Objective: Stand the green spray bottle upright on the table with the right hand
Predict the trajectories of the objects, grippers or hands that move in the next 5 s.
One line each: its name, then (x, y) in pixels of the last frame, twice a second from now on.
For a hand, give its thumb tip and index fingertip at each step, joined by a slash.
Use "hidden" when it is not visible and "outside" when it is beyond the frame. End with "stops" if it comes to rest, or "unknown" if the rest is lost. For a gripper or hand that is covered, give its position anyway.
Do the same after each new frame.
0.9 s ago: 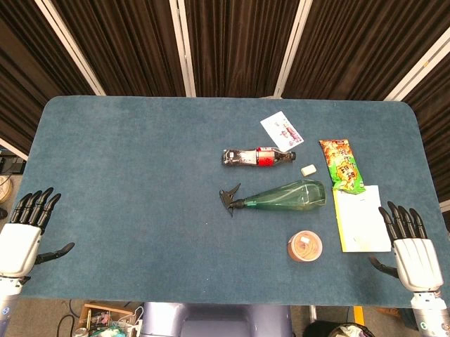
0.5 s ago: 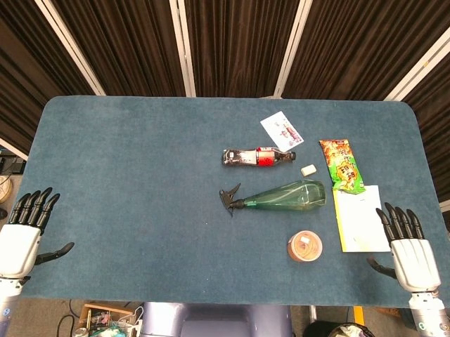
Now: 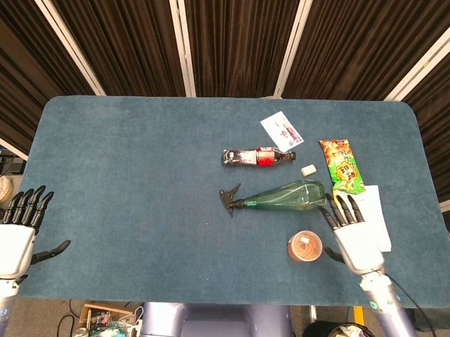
green spray bottle: (281, 197) (281, 197) (281, 197) (281, 197) (281, 197) (282, 196) (277, 195) (260, 200) (251, 208) (253, 192) (259, 192)
left robot hand: (70, 242)/(53, 192) (71, 236)/(55, 188) (69, 234)/(52, 185) (66, 232)/(47, 184) (65, 231)/(46, 183) (67, 229)/(50, 182) (73, 230)/(58, 182) (76, 234)/(61, 186) stops
right robot hand: (325, 249)/(320, 207) (291, 215)/(289, 190) (268, 199)/(268, 182) (258, 197)/(257, 180) (253, 195)/(251, 178) (255, 193)/(252, 176) (256, 194)/(251, 176) (256, 214)/(244, 190) (248, 222)/(240, 192) (252, 208)/(251, 175) (259, 208)/(260, 176)

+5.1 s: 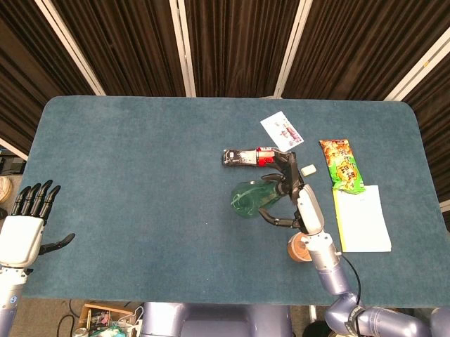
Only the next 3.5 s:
green spray bottle: (261, 192) (244, 209) (236, 211) (235, 209) (226, 202) (234, 203) (230, 206) (230, 205)
right robot hand: (260, 209)/(262, 178) (244, 227)/(241, 197) (236, 227)/(233, 199) (236, 226)/(231, 198) (239, 225)/(237, 183) (246, 223)/(245, 183) (297, 218)/(295, 178) (338, 220)/(342, 178)

